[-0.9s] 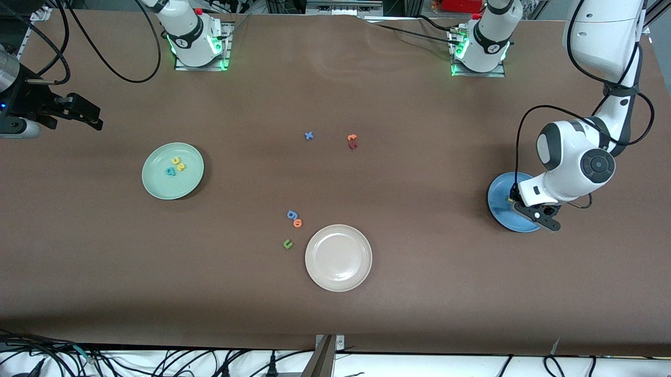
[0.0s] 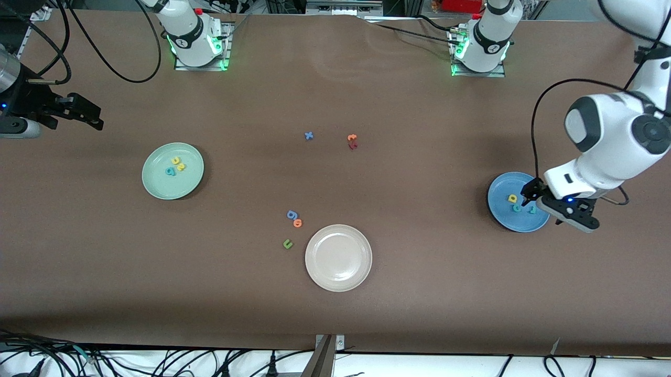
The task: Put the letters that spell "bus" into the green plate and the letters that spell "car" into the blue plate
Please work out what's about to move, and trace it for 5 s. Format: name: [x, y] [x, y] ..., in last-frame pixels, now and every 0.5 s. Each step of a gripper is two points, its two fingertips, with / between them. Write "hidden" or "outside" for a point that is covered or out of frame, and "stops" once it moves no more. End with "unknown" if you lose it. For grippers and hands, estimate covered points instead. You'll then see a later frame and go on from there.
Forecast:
robot's left gripper: [525, 204]/[557, 221] [541, 195]/[577, 214] [534, 189]/[572, 203] [540, 193]/[579, 200] [555, 191]/[595, 197] [561, 181]/[600, 185] [570, 182]/[608, 177] [562, 179]/[600, 172] [564, 179]/[602, 171] [566, 178]/[605, 170] [569, 177]/[607, 169]

